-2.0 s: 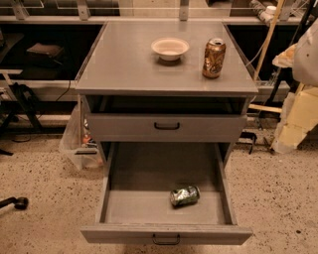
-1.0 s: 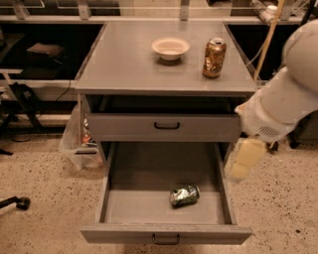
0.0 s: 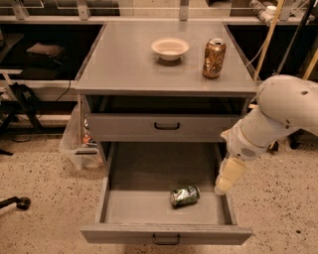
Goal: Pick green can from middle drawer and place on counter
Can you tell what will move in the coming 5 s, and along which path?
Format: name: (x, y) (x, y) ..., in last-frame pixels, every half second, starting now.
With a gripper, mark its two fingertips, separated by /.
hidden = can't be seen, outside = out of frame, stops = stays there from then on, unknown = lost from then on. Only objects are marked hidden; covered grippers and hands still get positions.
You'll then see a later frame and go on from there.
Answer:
robot gripper: (219, 192)/(221, 134) (207, 177)/(211, 127) (201, 173)/(203, 127) (180, 186)/(186, 143) (170, 190)/(179, 147) (174, 190)/(184, 148) (185, 197)/(197, 157) (189, 199)/(200, 158) (185, 205)/(193, 166) (181, 209)/(187, 173) (180, 208)/(185, 177)

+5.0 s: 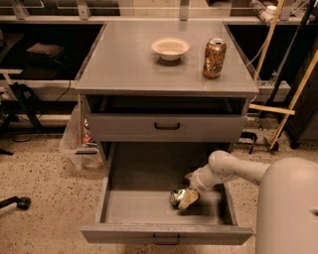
green can: (185, 196) (185, 192) (189, 185) (200, 176) (210, 163) (210, 153) (205, 145) (196, 97) (188, 48) (185, 40) (182, 33)
robot gripper: (180, 208)/(185, 177) (179, 200)/(184, 180) (183, 190)/(189, 176) (194, 181)/(200, 167) (203, 170)/(210, 154) (203, 159)/(210, 142) (198, 153)/(205, 133) (192, 108)/(197, 81) (187, 63)/(188, 29) (183, 55)/(184, 22) (179, 47)/(179, 15)

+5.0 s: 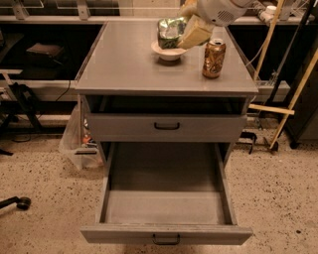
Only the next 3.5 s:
green can: (182, 33) (182, 44) (182, 55) (181, 62) (181, 63) (181, 65) stops
robot gripper: (179, 47)/(179, 15) (180, 56)/(178, 28) (181, 65)/(177, 42) (182, 71)/(176, 51) (181, 73)/(175, 52) (183, 76)/(175, 48) (188, 84)/(175, 33) (187, 78)/(174, 25)

